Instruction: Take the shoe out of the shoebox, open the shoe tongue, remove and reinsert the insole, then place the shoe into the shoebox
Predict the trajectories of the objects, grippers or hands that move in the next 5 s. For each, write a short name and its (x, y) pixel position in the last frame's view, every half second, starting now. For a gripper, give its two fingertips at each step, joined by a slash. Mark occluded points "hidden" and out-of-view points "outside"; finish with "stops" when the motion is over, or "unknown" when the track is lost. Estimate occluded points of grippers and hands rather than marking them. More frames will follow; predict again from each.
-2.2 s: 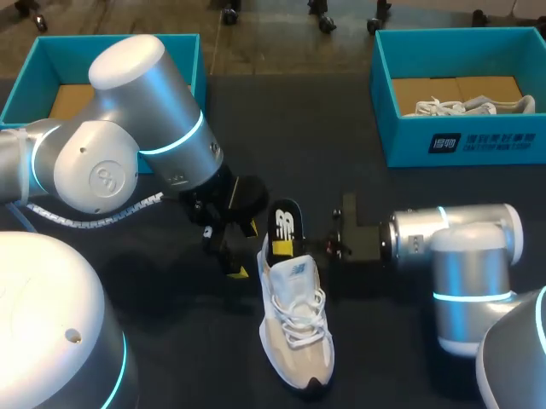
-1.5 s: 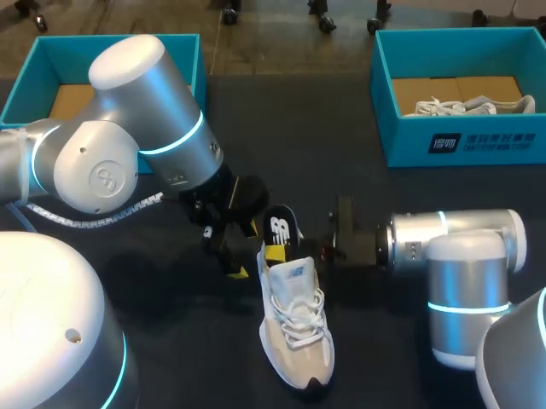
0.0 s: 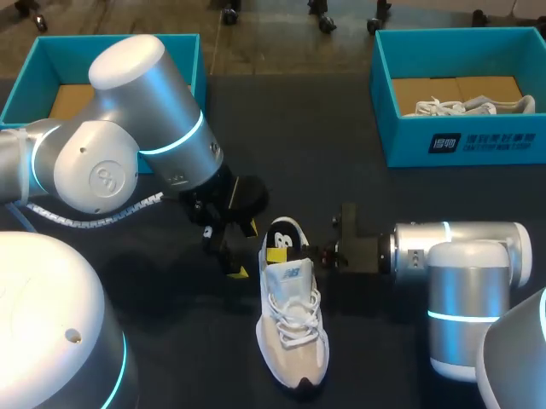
black insole with white logo: (290, 297) (290, 301) (290, 305) stops
robot's left gripper: (251, 238)/(243, 276) (251, 238)/(243, 276) (251, 238)/(243, 276) (251, 238)/(243, 276) (251, 238)/(243, 276) (251, 238)/(243, 276) (251, 238)/(243, 276) (251, 238)/(243, 276) (236, 220)/(230, 255) (195, 202)/(187, 234) (159, 170)/(144, 195)
robot's right gripper: (267, 256)/(271, 253) (272, 243)/(274, 241) (273, 256)/(274, 256) (268, 260)/(270, 260) (275, 248)/(276, 248) (267, 263)/(267, 263) (266, 256)/(272, 254) (275, 247)/(283, 244) (293, 231)/(303, 229) (321, 196)/(330, 198) (336, 166)/(343, 169)

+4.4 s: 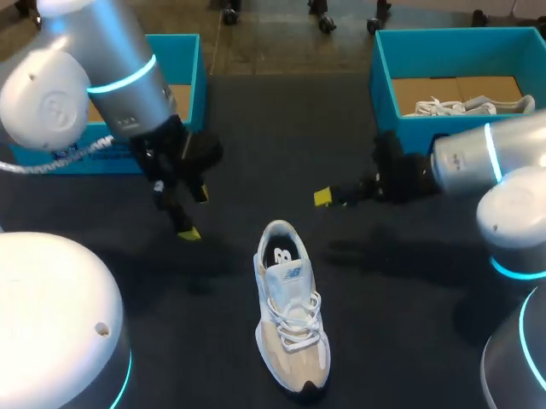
robot's left gripper: (204, 204)/(197, 238) (165, 177)/(151, 204) (146, 156)/(127, 177) (135, 147)/(111, 169) (117, 121)/(80, 143) (116, 117)/(78, 138) (109, 115)/(73, 138) stops
robot's right gripper: (314, 204)/(324, 205) (332, 170)/(343, 174) (329, 159)/(329, 159) (315, 160)/(315, 160) (290, 192)/(290, 192) (282, 213)/(282, 213) (277, 241)/(277, 241) (286, 252)/(286, 252) (286, 260)/(286, 260) (298, 261)/(298, 261) (297, 271)/(297, 271)

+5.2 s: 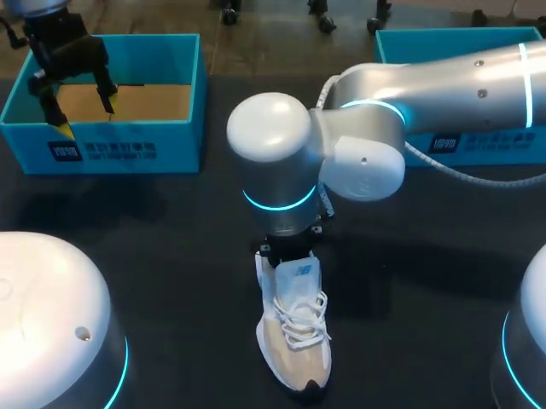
robot's right gripper: (297, 270)/(297, 270) (295, 272)/(295, 272) (289, 277)/(289, 277) (282, 262)/(282, 262) (289, 269)/(289, 269) (274, 275)/(300, 277) (262, 268)/(310, 271) (262, 276)/(311, 280) (263, 286)/(313, 288) (266, 297)/(318, 299) (268, 317)/(317, 318)

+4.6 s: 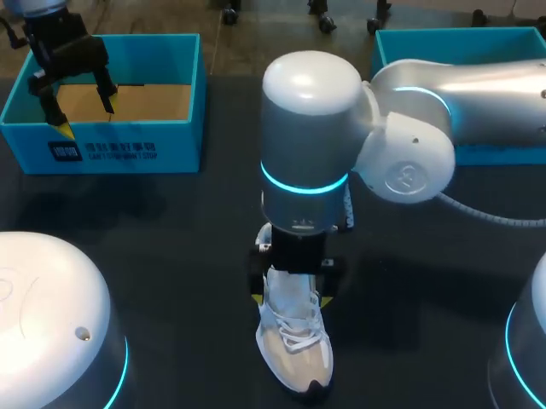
robot's right gripper: (264, 300)/(316, 302) (274, 319)/(316, 319) (287, 301)/(310, 301) (285, 289)/(305, 291) (283, 299)/(301, 301) (275, 289)/(294, 290) (272, 258)/(296, 250) (278, 255)/(309, 226) (276, 244)/(287, 211) (275, 248)/(274, 212) (282, 252)/(278, 217)

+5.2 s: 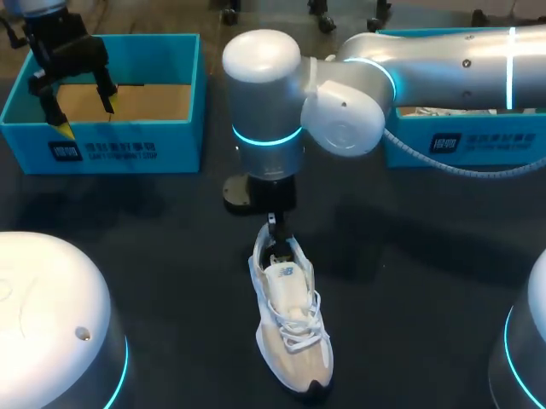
white and beige sneaker: (291, 311) (292, 301) (293, 292) (294, 282) (310, 252) (330, 226) (373, 166) (401, 126) (450, 94) (510, 54) (526, 51)
black insole with white logo: (290, 313) (291, 304) (293, 295) (294, 285) (309, 256) (329, 230) (372, 169) (400, 130) (414, 124) hidden hidden
robot's right gripper: (283, 257)/(279, 222) (278, 261)/(272, 226) (276, 247)/(275, 237) (286, 225)/(286, 220) (308, 185)/(307, 180) (308, 178)/(308, 172) (354, 88)/(352, 82) (371, 71)/(370, 65) (424, 29)/(422, 23) (497, 6)/(494, 1) (528, 17)/(527, 12)

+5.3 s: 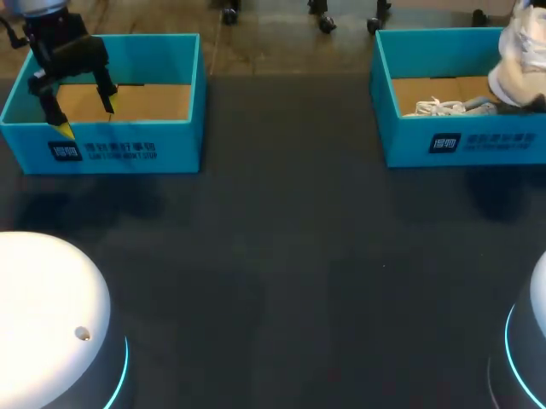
white and beige sneaker: (536, 49) (514, 44) (492, 39) (473, 40) (470, 37) (473, 41) (473, 50) (472, 54) stops
robot's right gripper: (537, 15)/(538, 11) (543, 13)/outside (544, 13)/outside (534, 31)/(541, 29) (542, 35)/outside (539, 47)/(544, 46) (542, 49)/outside (536, 59)/(543, 58) (536, 54)/(543, 53) (535, 60)/(542, 59) (533, 57)/(539, 56)

